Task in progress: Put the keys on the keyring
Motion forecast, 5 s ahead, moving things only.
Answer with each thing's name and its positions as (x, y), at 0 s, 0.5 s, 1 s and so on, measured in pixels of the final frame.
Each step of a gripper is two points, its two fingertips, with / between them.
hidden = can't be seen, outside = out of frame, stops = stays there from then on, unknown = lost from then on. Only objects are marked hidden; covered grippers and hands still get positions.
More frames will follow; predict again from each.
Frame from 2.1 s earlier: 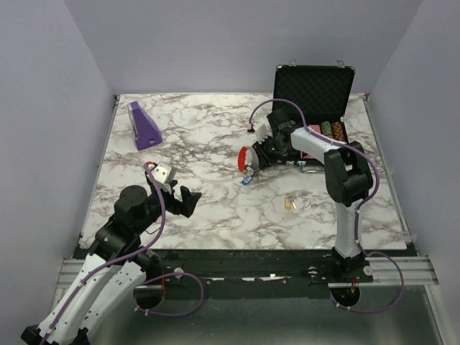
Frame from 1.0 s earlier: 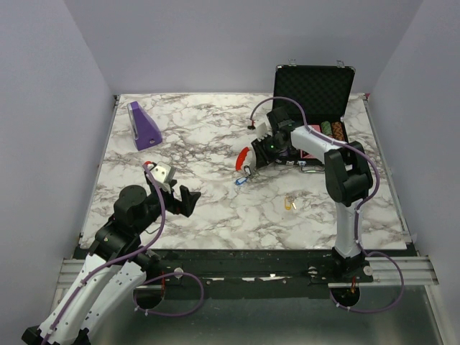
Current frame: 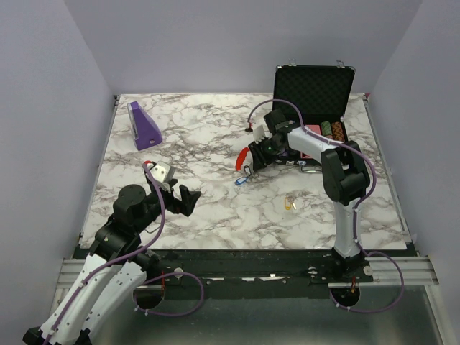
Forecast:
metal keyring with red handle: (245, 160) (246, 160) (246, 160) (246, 162) (244, 170) (245, 191) (242, 204) (239, 217) (238, 218) (235, 214) (232, 208)
key with blue tag: (241, 180) (243, 180) (244, 180) (240, 180) (230, 183) (231, 201) (231, 215) (231, 229) (233, 229) (228, 222) (220, 217)
robot's left gripper: (179, 180)/(201, 192) (179, 180)/(201, 192) (180, 180)/(201, 192) (180, 180)/(201, 191) (189, 181)/(207, 197) (212, 187)/(221, 203) (223, 192)/(227, 202) (233, 204)/(235, 213) (232, 201)/(235, 211) (227, 198)/(236, 207) (223, 202)/(233, 207)
robot's right gripper: (254, 171)/(259, 167) (256, 169)/(258, 168) (259, 167)/(260, 166) (260, 165)/(260, 165) (252, 170)/(252, 170) (243, 187)/(243, 187) (241, 207)/(241, 207) (240, 206)/(240, 206) (240, 206)/(240, 206) (235, 201)/(235, 201) (232, 195)/(232, 195)

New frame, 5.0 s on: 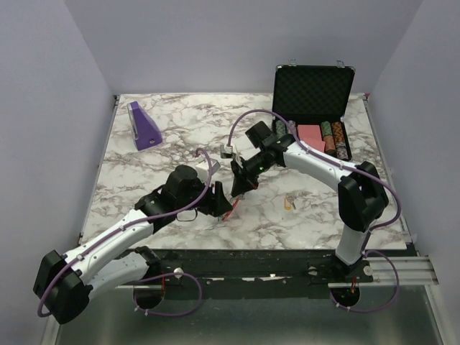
robot's left gripper: (223, 203)/(233, 207) (222, 201)/(230, 204) (222, 195)/(228, 198) (225, 195)/(228, 197) (229, 198)/(232, 201) (232, 200)/(232, 201) (232, 201)/(232, 201) (230, 201)/(230, 201) stops
robot's right gripper: (232, 195)/(232, 195) (231, 195)/(231, 195) (232, 195)/(232, 195) (232, 198)/(232, 198) (232, 199)/(232, 199) (232, 200)/(232, 200) (232, 200)/(232, 200) (233, 201)/(232, 196) (236, 197)/(236, 194) (230, 205)/(230, 202) (232, 202)/(232, 199)

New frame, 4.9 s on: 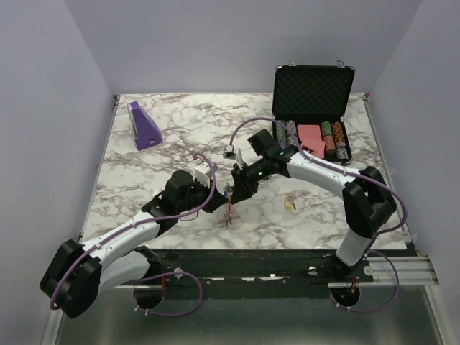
metal keyring with red handle: (229, 206) (229, 205) (229, 205) (229, 205) (228, 204) (228, 203) (228, 203) (230, 209) (233, 215) stops
key with blue tag: (227, 219) (228, 219) (228, 220) (229, 221) (236, 221) (234, 222) (235, 219) (235, 225) (232, 229) stops
key with solid blue head: (226, 193) (226, 193) (226, 192) (226, 192) hidden hidden hidden (221, 197) (227, 203) stops
robot's left gripper: (228, 199)/(228, 199) (228, 198)/(228, 198) (228, 198)/(228, 198) (228, 198)/(228, 198) (227, 199)/(227, 199) (228, 198)/(228, 198) (224, 198)/(225, 199) (214, 193)/(222, 200) (224, 201)/(231, 209) (226, 210)/(230, 215) (230, 212)/(231, 214)
robot's right gripper: (231, 202)/(232, 199) (232, 200)/(234, 197) (231, 201)/(232, 197) (230, 202)/(231, 201) (231, 200)/(231, 200) (231, 200)/(231, 200) (231, 201)/(231, 201) (233, 208)/(233, 208) (232, 210)/(232, 210) stops

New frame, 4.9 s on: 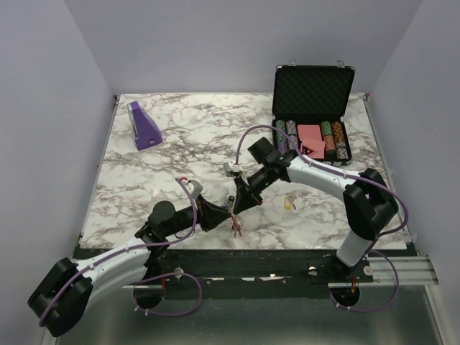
key with blue tag: (235, 230) (234, 230) (235, 231) (240, 230) (225, 229) (228, 226) (232, 223) (232, 224) (230, 225) (229, 225) (230, 229)
key with solid blue head: (227, 206) (228, 205) hidden hidden hidden hidden hidden hidden (223, 197) stops
robot's left gripper: (229, 211)/(231, 214) (231, 212)/(232, 213) (233, 210)/(233, 210) (235, 211)/(235, 211) (225, 208)/(225, 208) (224, 201)/(224, 201) (227, 202)/(227, 202) (229, 203)/(229, 203) (230, 202)/(230, 202) (229, 203)/(229, 203) (223, 205)/(229, 212)
robot's right gripper: (234, 212)/(234, 212) (234, 213)/(234, 213) (234, 213)/(234, 213) (236, 213)/(236, 213) (234, 215)/(232, 211) (232, 212)/(230, 209) (233, 206)/(231, 203) (232, 207)/(231, 204) (231, 206)/(231, 206) stops

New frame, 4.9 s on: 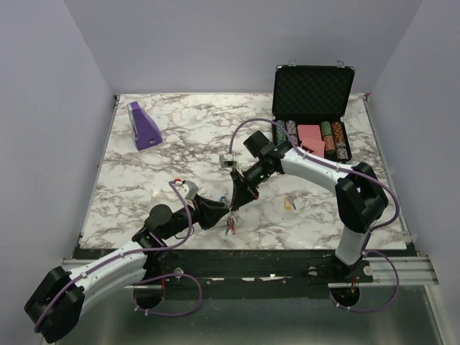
metal keyring with red handle: (231, 216) (233, 211) (235, 208) (236, 210) (236, 212) (236, 213) (237, 214) (235, 215) (233, 216) (235, 216) (236, 213)
key with blue tag: (228, 229) (238, 230) (245, 231) (246, 230) (249, 229) (247, 229) (247, 229) (240, 230) (235, 229) stops
robot's left gripper: (225, 204)/(229, 209) (221, 207)/(230, 216) (228, 211)/(234, 218) (230, 207)/(235, 214) (232, 207)/(237, 214) (234, 207)/(237, 212) (238, 208)/(239, 210) (237, 211)/(237, 211) (234, 208)/(234, 208) stops
robot's right gripper: (232, 208)/(232, 208) (240, 207)/(240, 207) (241, 208)/(241, 208) (240, 211)/(240, 211) (240, 212)/(240, 212) (240, 213)/(240, 213) (240, 213)/(240, 213) (240, 216)/(239, 211) (235, 218)/(234, 215) (238, 215)/(236, 210) (241, 209)/(239, 204)

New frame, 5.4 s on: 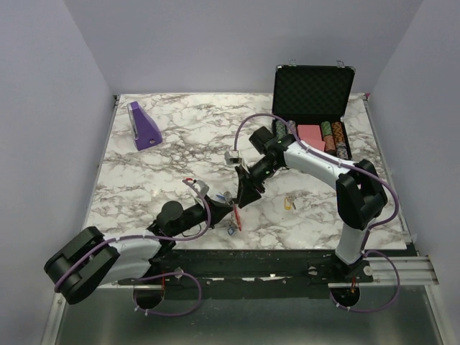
metal keyring with red handle: (234, 211) (242, 210) (243, 210) (243, 210) (243, 210) (243, 210) (244, 206) (249, 199) (253, 195) (250, 197) (247, 201)
key with blue tag: (231, 229) (236, 233) (236, 233) (236, 233) (236, 233) (236, 233) (240, 228) (250, 220) (258, 214) (255, 214) (249, 216)
key with solid blue head: (221, 197) (224, 193) (224, 194) (224, 194) (224, 194) (224, 194) (225, 193) (227, 191) stops
robot's left gripper: (233, 206)/(233, 206) (235, 216)/(235, 216) (238, 212)/(238, 212) (238, 212)/(238, 212) (238, 211)/(238, 211) (238, 211)/(238, 211) (236, 206)/(241, 211) (209, 186)/(224, 199) (216, 203)/(229, 214) (228, 201)/(237, 211) (232, 199)/(239, 207)
robot's right gripper: (239, 206)/(237, 202) (245, 218)/(242, 213) (240, 211)/(238, 205) (241, 210)/(239, 206) (241, 211)/(239, 207) (239, 213)/(238, 211) (239, 210)/(239, 210) (250, 202)/(250, 202) (254, 196)/(254, 196) (250, 196)/(250, 196) (246, 199)/(246, 199)

